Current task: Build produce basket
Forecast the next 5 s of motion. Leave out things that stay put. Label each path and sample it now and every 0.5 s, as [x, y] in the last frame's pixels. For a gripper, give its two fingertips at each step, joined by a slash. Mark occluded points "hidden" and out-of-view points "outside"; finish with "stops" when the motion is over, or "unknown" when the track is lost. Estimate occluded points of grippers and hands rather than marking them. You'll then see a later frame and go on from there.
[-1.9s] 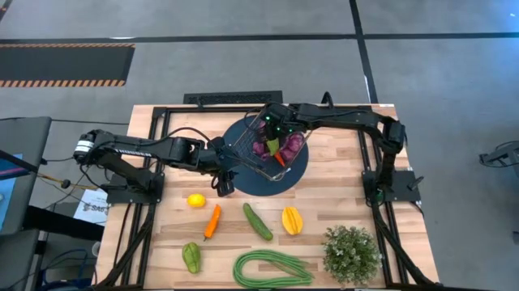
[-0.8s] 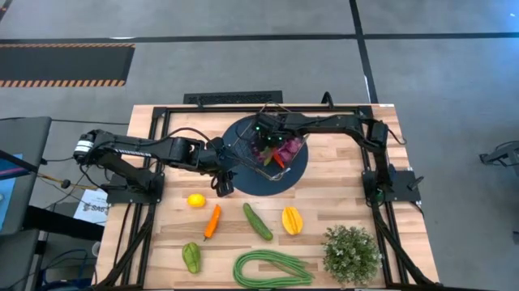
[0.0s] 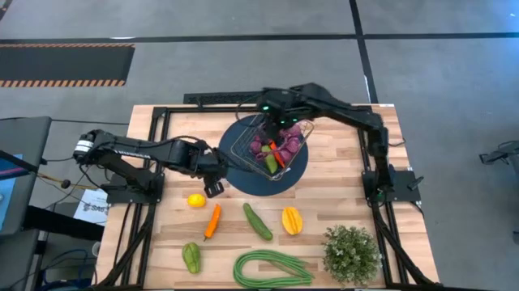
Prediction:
orange pepper: [212, 222] [212, 222] [212, 222] [213, 222] [214, 222] [215, 222] [217, 220] [219, 219] [221, 217] hidden [260, 135]
robot's left gripper: [215, 168]/[218, 175] [210, 187]/[215, 191] [215, 224]/[219, 228] [210, 220]/[218, 226] [208, 220]/[218, 226] [211, 221]/[221, 227] [213, 219]/[222, 225] [213, 220]/[220, 226] [225, 212]/[226, 213] [249, 152]/[250, 154] [264, 131]/[265, 132]
robot's right gripper: [268, 131]/[279, 120] [309, 119]/[320, 107] [336, 121]/[344, 107] [328, 134]/[334, 117] [327, 135]/[333, 117] [326, 135]/[332, 118] [327, 135]/[332, 117] [327, 135]/[332, 117] [326, 134]/[333, 117] [326, 131]/[333, 115] [325, 124]/[334, 109]

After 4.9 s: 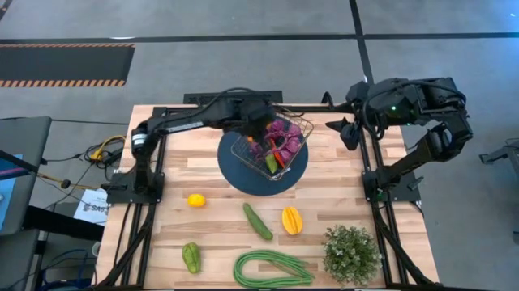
orange pepper: [259, 133] [266, 142] [267, 145] [264, 148] [262, 151] [262, 157] [260, 164] [260, 168] stops
robot's left gripper: [263, 130]/[264, 131] [270, 142]/[270, 143] [269, 146]/[270, 147] [266, 149]/[267, 151] [261, 152]/[261, 154] [263, 150]/[265, 157] [265, 149]/[268, 158] [256, 179]/[253, 189] [253, 204]/[248, 213] [254, 215]/[247, 222] [257, 210]/[253, 217]

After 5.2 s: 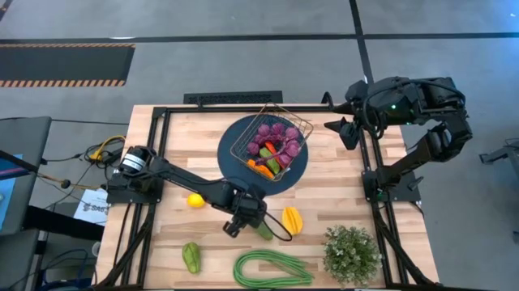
green cucumber: [257, 221] [256, 221] [257, 221] [259, 221] [263, 219] [263, 219] [262, 221] [262, 220] [263, 219] [265, 195] [270, 156]
robot's left gripper: [255, 212]/[250, 219] [252, 212]/[247, 219] [255, 212]/[249, 218] [252, 213]/[247, 219] [255, 211]/[252, 217] [253, 214]/[251, 218] [252, 212]/[249, 223] [251, 214]/[248, 225] [257, 214]/[256, 219] [256, 204]/[255, 208] [253, 150]/[253, 154]

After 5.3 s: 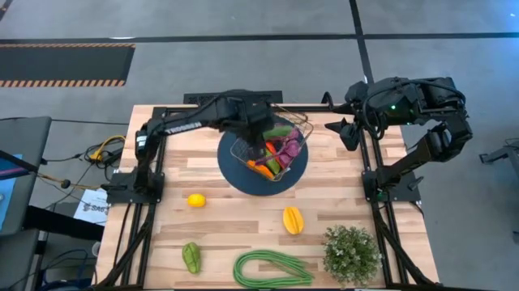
green cucumber: [272, 133] [267, 141] [266, 149] [263, 151] [260, 154] stops
robot's left gripper: [259, 135]/[260, 139] [258, 144]/[259, 147] [257, 152]/[258, 154] [255, 149]/[259, 157] [257, 151]/[260, 159] [220, 157]/[224, 163] [198, 185]/[200, 191] [199, 203]/[198, 211] [194, 193]/[194, 201] [194, 191]/[193, 203] [199, 195]/[197, 208]
robot's right gripper: [324, 126]/[332, 111] [324, 126]/[332, 111] [324, 126]/[332, 111] [324, 126]/[332, 111] [324, 126]/[332, 111] [326, 127]/[333, 112] [326, 129]/[333, 114] [325, 129]/[333, 115] [318, 131]/[327, 118] [310, 133]/[320, 120] [312, 133]/[321, 120]

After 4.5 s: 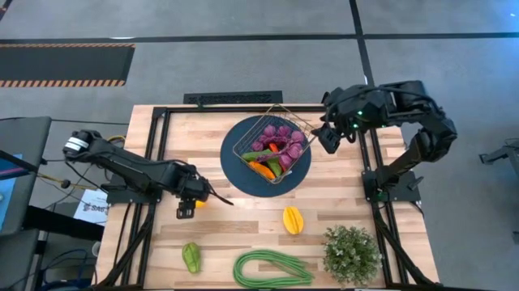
yellow lemon: [196, 200] [199, 202] [216, 184] [237, 161] [254, 143] [258, 145] [262, 147] [266, 146] stops
robot's left gripper: [194, 191]/[193, 203] [199, 195]/[197, 208] [198, 199]/[197, 206] [224, 188]/[224, 194] [254, 134]/[256, 140] [261, 144]/[263, 150] [264, 146]/[266, 151] [260, 144]/[265, 157] [241, 124]/[249, 140] [201, 124]/[209, 142] [199, 124]/[206, 142]
robot's right gripper: [310, 133]/[320, 120] [312, 133]/[321, 120] [312, 133]/[321, 120] [313, 133]/[322, 119] [318, 131]/[326, 117] [318, 131]/[326, 117] [317, 131]/[325, 118] [317, 133]/[325, 119] [315, 139]/[323, 126] [310, 187]/[320, 175] [295, 217]/[309, 210]

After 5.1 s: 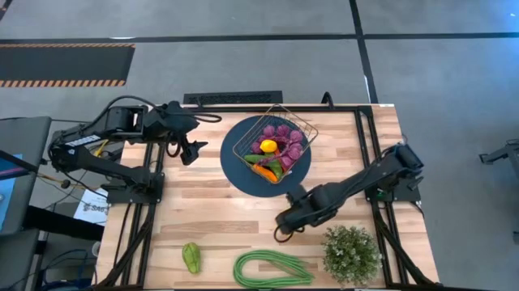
yellow starfruit: [293, 220] [293, 220] [293, 220] [293, 220] [293, 220] [290, 206] [286, 182] [285, 150] [282, 142] [275, 145] [277, 146]
robot's right gripper: [290, 221]/[304, 214] [287, 227]/[301, 219] [286, 219]/[299, 213] [286, 218]/[294, 213] [288, 219]/[296, 214] [286, 221]/[292, 217] [282, 215]/[283, 215] [286, 149]/[286, 149] [273, 138]/[273, 138] [267, 146]/[268, 145] [267, 146]/[274, 138]

